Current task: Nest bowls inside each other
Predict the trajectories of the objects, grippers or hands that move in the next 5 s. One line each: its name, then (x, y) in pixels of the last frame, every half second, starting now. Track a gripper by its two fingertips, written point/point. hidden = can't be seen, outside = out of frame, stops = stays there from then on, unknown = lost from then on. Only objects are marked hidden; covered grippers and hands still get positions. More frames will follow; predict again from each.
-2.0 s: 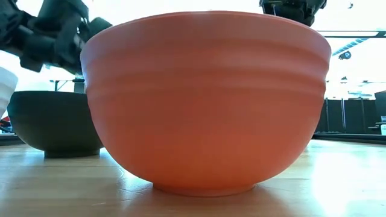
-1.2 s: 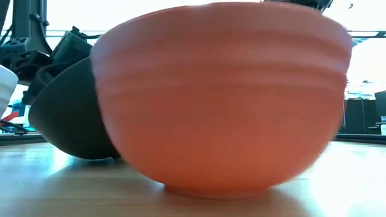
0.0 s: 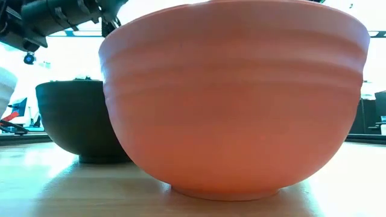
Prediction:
pale blue-grey bowl: hidden hidden hidden hidden (222, 16) (204, 10) (232, 19) hidden hidden hidden hidden
left gripper: (156, 41)/(174, 37) (156, 29)/(174, 25) stops

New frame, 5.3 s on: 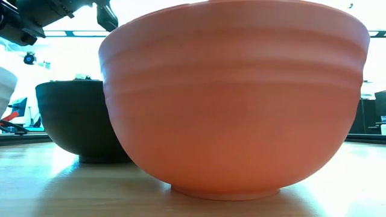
black bowl: (103, 120) (103, 120) (103, 120) (103, 120) (103, 120) (103, 120) (103, 120) (103, 120) (100, 118) (96, 45) hidden
left gripper: (156, 27)/(174, 23) (155, 25)/(173, 21) (153, 22)/(172, 19) (145, 22)/(170, 17) (130, 34)/(167, 27) (117, 57)/(159, 48) (117, 83)/(157, 77) (124, 102)/(148, 100) (129, 102)/(140, 101) (130, 34)/(141, 33) outside

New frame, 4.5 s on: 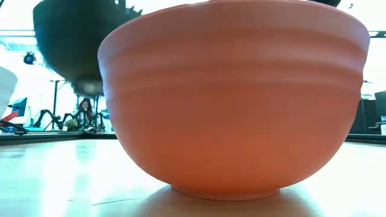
left gripper: (130, 34)/(141, 33) outside (196, 27)/(208, 27) (224, 42)/(236, 42) (226, 49)/(240, 49) (221, 50)/(245, 50) (218, 50)/(249, 50) (215, 44)/(246, 44) (199, 30)/(232, 30) outside outside

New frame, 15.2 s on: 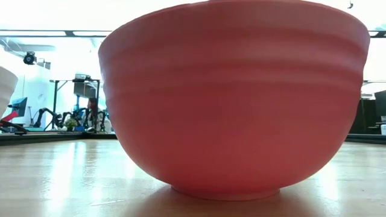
right gripper: outside (314, 18)/(338, 17) (314, 43)/(338, 43) (319, 66)/(343, 67) (317, 72)/(339, 74) outside outside outside outside outside outside

